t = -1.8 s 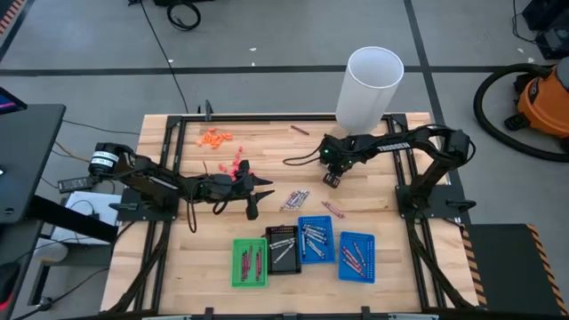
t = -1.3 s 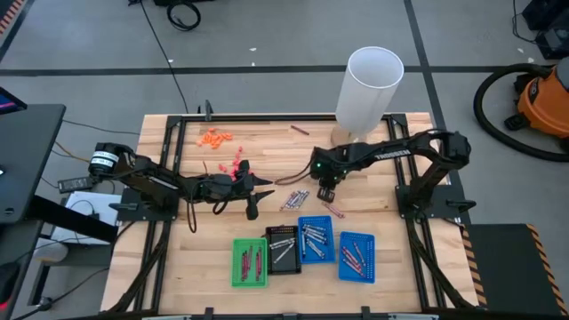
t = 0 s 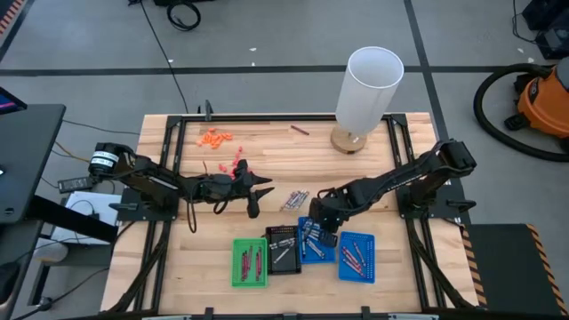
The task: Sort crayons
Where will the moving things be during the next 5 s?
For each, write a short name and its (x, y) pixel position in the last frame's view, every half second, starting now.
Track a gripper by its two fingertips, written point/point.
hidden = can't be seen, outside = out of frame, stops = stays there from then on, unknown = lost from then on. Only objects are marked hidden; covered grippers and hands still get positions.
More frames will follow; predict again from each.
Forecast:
robot's left gripper: (272, 181)/(275, 188) (273, 180)/(275, 187) (273, 180)/(275, 187) (273, 181)/(275, 188) (272, 181)/(274, 189) (272, 172)/(274, 180) (271, 168)/(273, 175) stops
robot's right gripper: (322, 229)/(322, 227) (319, 231)/(320, 226) (314, 214)/(315, 208) (317, 197)/(318, 192) (319, 190)/(321, 183) (325, 197)/(328, 188) (336, 209)/(339, 200) (339, 213)/(342, 204) stops

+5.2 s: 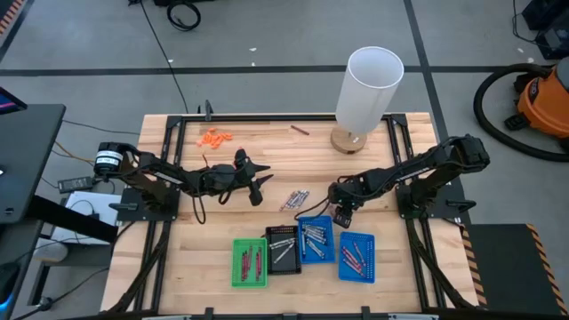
robot's left gripper: (271, 168)/(274, 175) (271, 171)/(273, 178) (274, 176)/(277, 184) (280, 176)/(282, 183) (281, 176)/(282, 184) (279, 182)/(280, 190) (280, 187)/(280, 195) (283, 187)/(283, 195) (280, 192)/(279, 200) (284, 191)/(283, 199) (287, 189)/(286, 198)
robot's right gripper: (337, 214)/(341, 205) (344, 210)/(347, 201) (346, 204)/(349, 195) (349, 192)/(354, 184) (350, 186)/(355, 180) (348, 187)/(349, 185) (343, 184)/(343, 184) (347, 186)/(348, 184) (351, 196)/(354, 190) (352, 196)/(353, 194) (348, 193)/(348, 192)

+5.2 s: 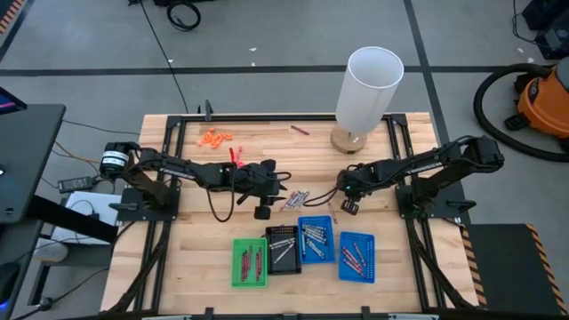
pink crayon: hidden (335, 191) (330, 189) (326, 194) (337, 223) (343, 235) (349, 246) (353, 254) stops
robot's left gripper: (286, 190)/(286, 198) (288, 190)/(287, 200) (293, 190)/(293, 201) (294, 191)/(293, 201) (293, 199)/(291, 210) (289, 199)/(287, 210) (289, 197)/(287, 208) (293, 194)/(291, 205) (292, 192)/(290, 203) stops
robot's right gripper: (346, 194)/(347, 192) (340, 196)/(341, 194) (333, 192)/(333, 190) (330, 196)/(330, 195) (332, 223)/(332, 222) (353, 248)/(353, 247) (363, 253)/(364, 251) (357, 242)/(359, 237) (340, 219)/(342, 214) (332, 217)/(336, 208) (335, 217)/(339, 208)

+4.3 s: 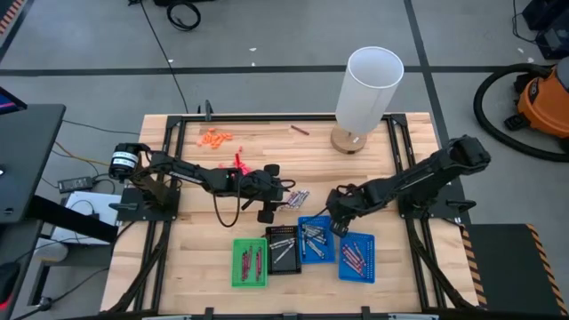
robot's right gripper: (334, 219)/(337, 212) (332, 218)/(336, 209) (340, 214)/(342, 208) (345, 211)/(346, 210) (346, 208)/(347, 207) (362, 239)/(362, 237) (367, 256)/(368, 253) (362, 249)/(364, 243) (341, 218)/(343, 211) (336, 211)/(339, 204) (336, 210)/(339, 203)

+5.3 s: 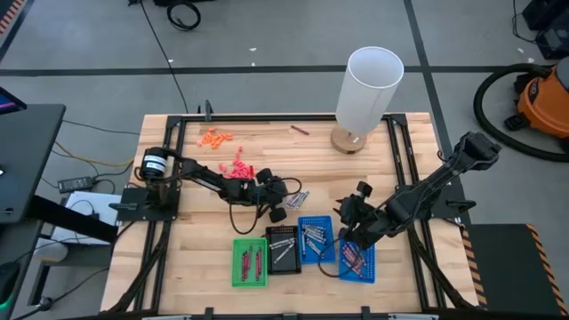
pink crayon: hidden hidden hidden (296, 194) (305, 193) (311, 193) (314, 192) (315, 192) (313, 191) (327, 209) (346, 233)
robot's left gripper: (282, 195)/(282, 195) (280, 195)/(281, 196) (284, 196)/(284, 197) (295, 192)/(296, 193) (305, 192)/(305, 192) (312, 191)/(312, 192) (316, 190)/(316, 191) (315, 189)/(316, 192) (314, 183)/(315, 194) (309, 201)/(309, 213) (305, 202)/(305, 213)
robot's right gripper: (334, 208)/(337, 202) (332, 199)/(335, 192) (330, 197)/(332, 191) (320, 196)/(321, 189) (315, 196)/(317, 188) (304, 200)/(306, 189) (303, 197)/(304, 188) (303, 194)/(303, 191) (310, 194)/(310, 192) (324, 213)/(324, 211) (347, 243)/(347, 241)

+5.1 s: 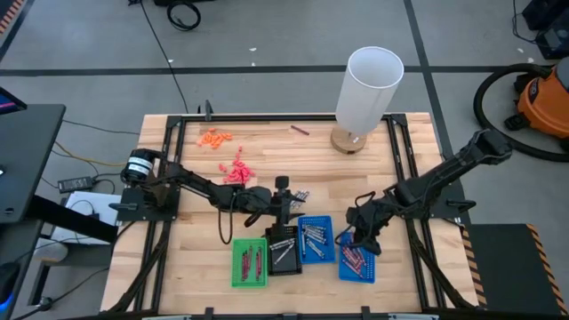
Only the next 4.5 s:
pink crayon: (349, 238) (351, 252) stops
robot's left gripper: (306, 202)/(305, 213) (304, 204)/(302, 215) (302, 201)/(301, 210) (301, 189)/(301, 198) (300, 175)/(301, 184) (295, 179)/(295, 188) (289, 189)/(291, 196) (291, 191)/(295, 197) (292, 193)/(295, 200) (286, 192)/(289, 198)
robot's right gripper: (351, 248)/(351, 246) (362, 255)/(362, 250) (354, 243)/(355, 238) (331, 203)/(333, 197) (327, 171)/(330, 166) (313, 179)/(314, 173) (310, 184)/(311, 178) (306, 188)/(308, 181) (306, 188)/(308, 182) (311, 196)/(312, 189)

